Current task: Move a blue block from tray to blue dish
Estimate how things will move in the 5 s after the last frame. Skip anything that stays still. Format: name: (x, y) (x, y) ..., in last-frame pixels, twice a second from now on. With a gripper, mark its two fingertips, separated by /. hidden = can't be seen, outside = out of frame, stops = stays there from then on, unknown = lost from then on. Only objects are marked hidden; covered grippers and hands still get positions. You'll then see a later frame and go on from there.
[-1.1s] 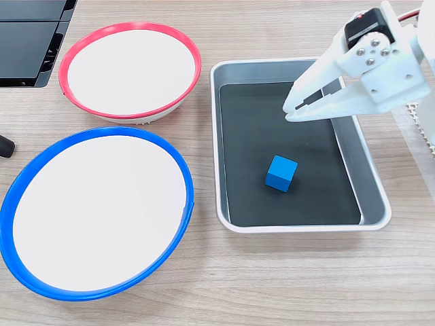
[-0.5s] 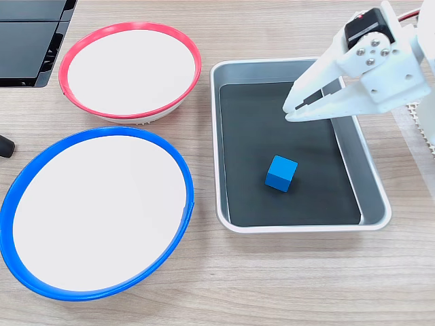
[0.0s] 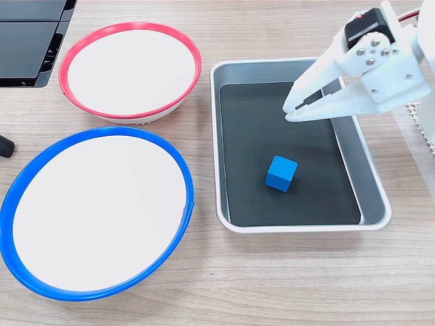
blue block: (281, 174) (281, 174) (281, 174) (281, 174) (281, 174) (267, 165) (244, 160) (196, 183) (147, 207) (118, 221) (118, 221)
white robot gripper: (285, 110)/(287, 119) (285, 110)/(287, 119) (253, 35)/(254, 41) (289, 116)/(302, 154) (271, 146)/(280, 189) (263, 147)/(267, 183) (251, 140)/(253, 168) (199, 114)/(205, 134) (148, 89)/(157, 100) (173, 81)/(181, 89) (269, 103)/(271, 112)

